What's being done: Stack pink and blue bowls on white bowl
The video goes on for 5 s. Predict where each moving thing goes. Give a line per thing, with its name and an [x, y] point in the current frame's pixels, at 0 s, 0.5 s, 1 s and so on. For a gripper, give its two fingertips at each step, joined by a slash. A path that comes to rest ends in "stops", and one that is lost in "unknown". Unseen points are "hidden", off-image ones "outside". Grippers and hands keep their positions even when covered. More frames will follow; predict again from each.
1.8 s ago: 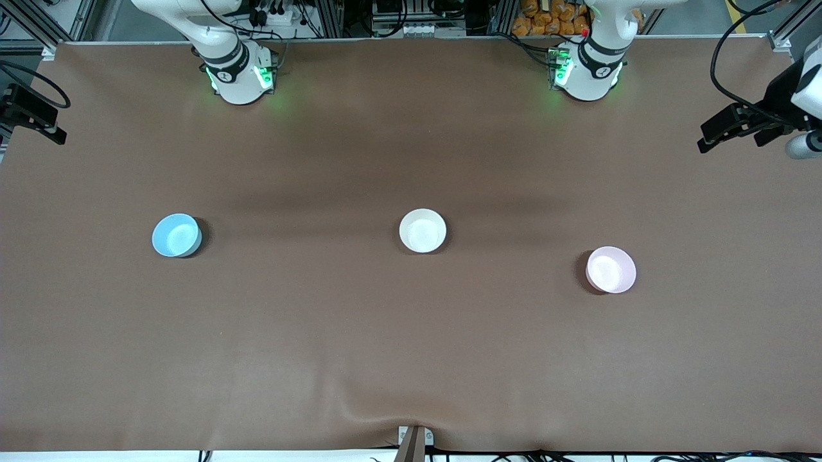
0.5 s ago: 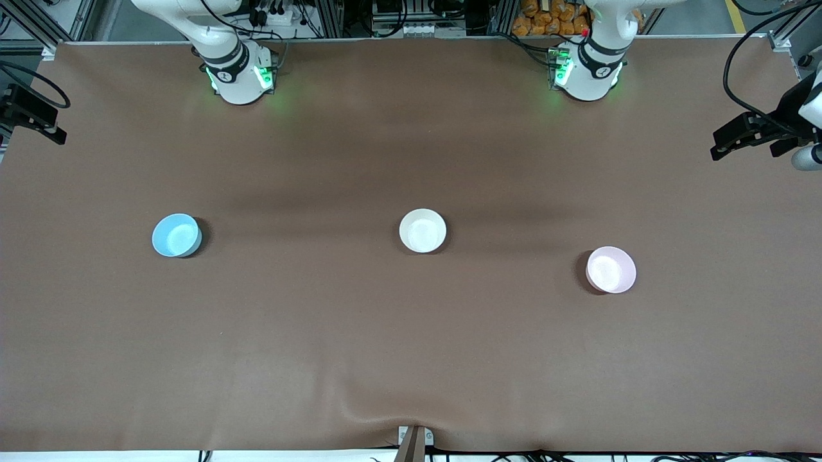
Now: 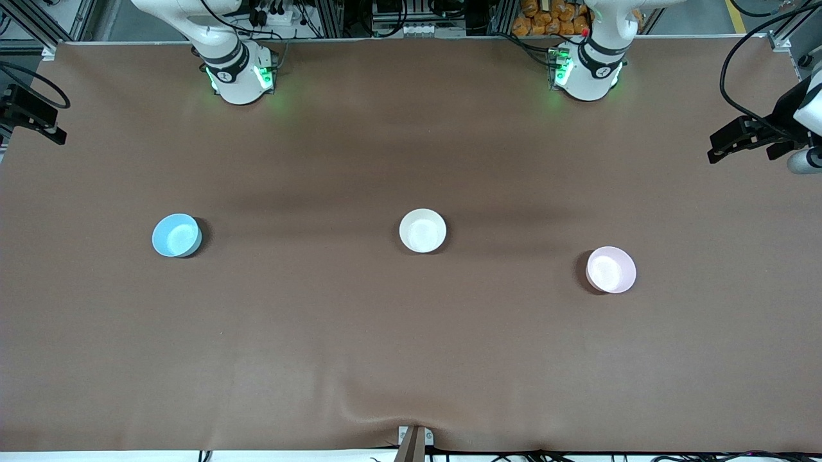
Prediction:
pink bowl: [611, 269] [611, 269] [611, 269] [611, 269] [613, 270] [615, 271] [607, 269] [546, 252] [463, 227] [426, 220] [421, 226]
robot's left gripper: [712, 159]/[766, 155] [712, 165]/[765, 160] [701, 186]/[751, 181] [652, 252]/[692, 248] [620, 272]/[652, 270] [633, 271]/[642, 270] [634, 274]/[635, 274] [567, 255]/[568, 255] [473, 224]/[474, 224] [447, 218]/[448, 217] [443, 222]/[444, 221]

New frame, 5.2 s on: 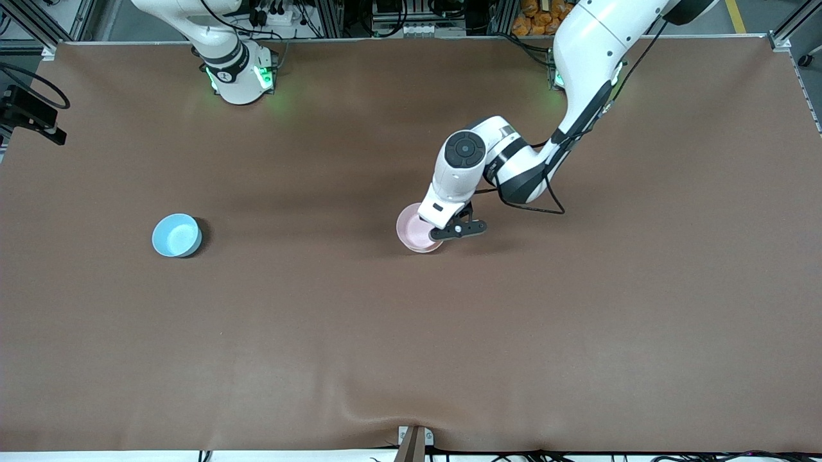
blue bowl: [177, 235] [177, 235] [177, 235] [177, 235] [177, 235] [177, 235] [177, 235] [179, 234] [181, 234] [205, 233] [283, 233]
robot's left gripper: [439, 223]/[442, 222] [440, 241]/[467, 233] [573, 246]/[616, 232] [638, 224]/[687, 211] [676, 208]/[728, 195] [714, 190]/[766, 183] [718, 177]/[770, 172] [725, 170]/[777, 164] stops
robot's right gripper: [3, 144]/[62, 141] [6, 146]/[65, 143] [24, 169]/[78, 166] [43, 203]/[90, 204] [79, 228]/[117, 227] [114, 232]/[141, 228] [132, 236]/[153, 234] [147, 236]/[161, 235] [158, 236]/[159, 236] [162, 236]/[163, 236] [245, 243]/[246, 243]

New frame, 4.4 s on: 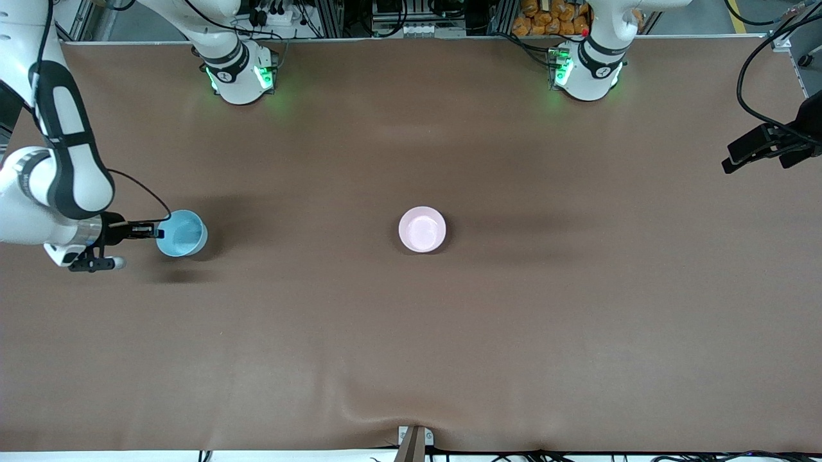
blue bowl: [182, 234] [261, 233] [339, 233] [407, 232] [413, 230] [420, 228] stops
robot's right gripper: [160, 234]/[161, 234] [214, 243]/[215, 244] [317, 231]/[318, 232] [389, 221]/[390, 221] [403, 218]/[404, 219] [403, 219]/[404, 219] [405, 215]/[407, 216] [382, 221]/[405, 233] [291, 268]/[322, 291] [173, 274]/[212, 291] [62, 222]/[113, 232]

